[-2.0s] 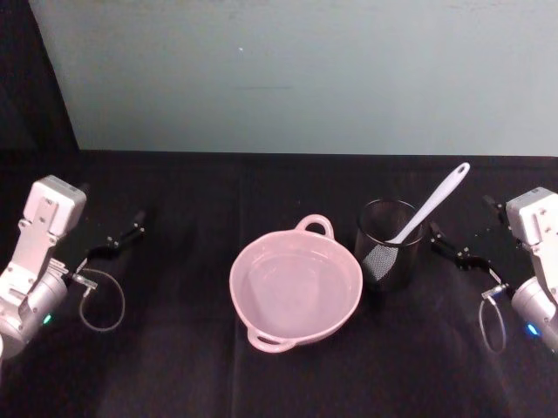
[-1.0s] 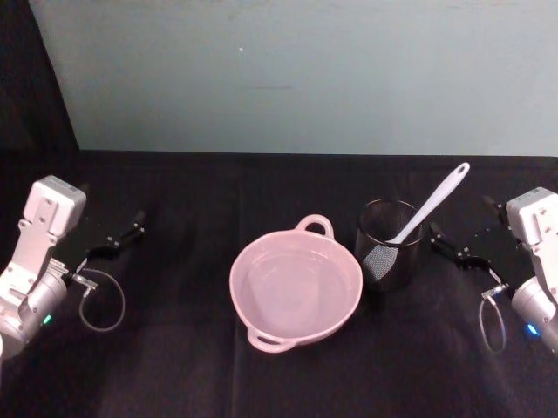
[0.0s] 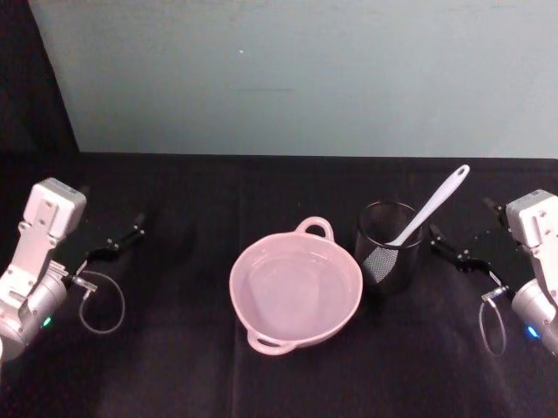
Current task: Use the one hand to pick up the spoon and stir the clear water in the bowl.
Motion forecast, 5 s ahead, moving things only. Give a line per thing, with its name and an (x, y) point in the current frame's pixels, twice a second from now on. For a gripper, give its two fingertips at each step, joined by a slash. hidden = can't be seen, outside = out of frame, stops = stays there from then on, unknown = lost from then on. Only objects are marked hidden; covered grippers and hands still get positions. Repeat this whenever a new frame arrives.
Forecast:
light grey silicone spatula: (415, 222) (415, 222) (415, 222) (415, 222) (415, 222) (415, 222) (415, 222) (416, 214) (411, 188) (406, 156) (400, 148)
robot's right gripper: (437, 229)/(487, 204) (437, 229)/(487, 204) (442, 233)/(492, 209) (462, 217)/(518, 203) (443, 180)/(483, 185) (437, 166)/(465, 179) (440, 171)/(454, 178) (448, 167)/(453, 168) (430, 130)/(436, 129) (412, 93)/(418, 90) (413, 86)/(419, 83)

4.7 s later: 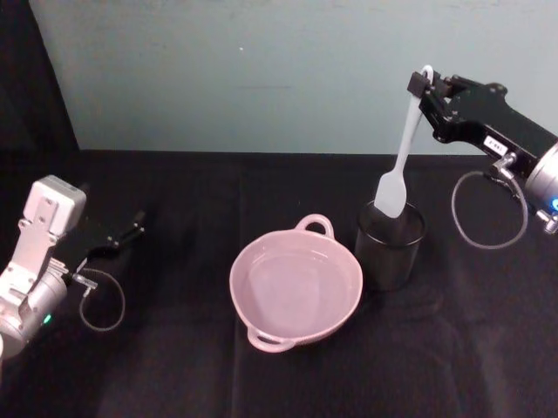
light grey silicone spatula: (405, 145) (398, 150) (376, 166) (307, 217) (279, 251) (295, 227) (291, 237) (281, 258) (275, 230) (295, 239) (301, 248)
robot's right gripper: (413, 86)/(419, 83) (413, 87)/(419, 84) (375, 102)/(381, 98) (302, 170)/(308, 165) (272, 204)/(277, 200) (288, 174)/(293, 170) (320, 189)/(326, 185) (274, 214)/(280, 208) (270, 182)/(276, 178) (325, 171)/(331, 167) (296, 204)/(301, 200)

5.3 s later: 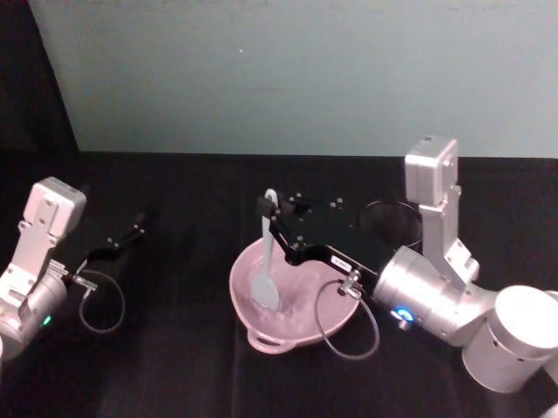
light grey silicone spatula: (268, 252) (300, 222) (322, 229) (284, 248) (281, 251) (291, 250) (296, 246) (282, 231) (303, 215) (324, 228) (301, 241)
robot's right gripper: (264, 204)/(269, 199) (293, 170)/(298, 166) (331, 179)/(337, 175) (272, 207)/(278, 202) (273, 183)/(279, 179) (321, 170)/(326, 166) (277, 208)/(283, 203) (252, 188)/(257, 184) (309, 163)/(314, 160) (335, 182)/(340, 179) (266, 210)/(272, 205)

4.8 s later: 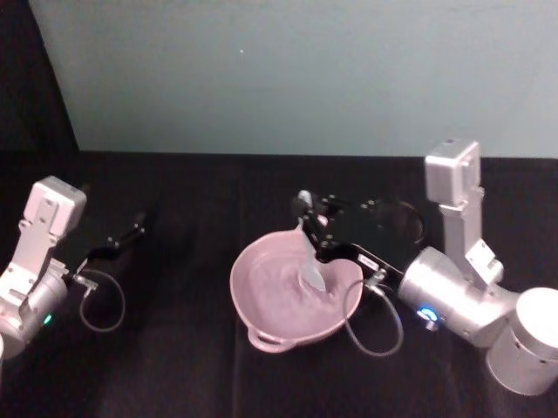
light grey silicone spatula: (309, 243) (288, 239) (297, 230) (316, 232) (304, 244) (313, 231) (323, 218) (301, 232) (267, 244) (281, 227) (301, 228)
robot's right gripper: (293, 207)/(298, 203) (249, 202)/(255, 198) (300, 175)/(306, 172) (326, 184)/(332, 180) (263, 209)/(269, 204) (249, 186)/(255, 182) (313, 160)/(319, 157) (312, 182)/(318, 178) (250, 198)/(256, 194) (272, 173)/(278, 170) (316, 172)/(322, 169)

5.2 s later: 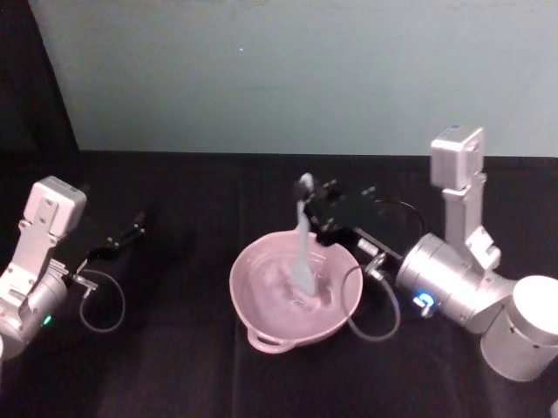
light grey silicone spatula: (303, 236) (269, 253) (344, 171) (407, 156) (407, 187) (397, 217) (405, 218) (414, 219) (421, 220) stops
robot's right gripper: (293, 193)/(299, 189) (263, 204)/(268, 199) (353, 104)/(360, 100) (432, 98)/(438, 95) (419, 142)/(425, 140) (415, 166)/(420, 165) (446, 169)/(451, 169) (444, 173)/(458, 174) (442, 200)/(477, 200) (492, 227)/(545, 221) (484, 213)/(535, 205)

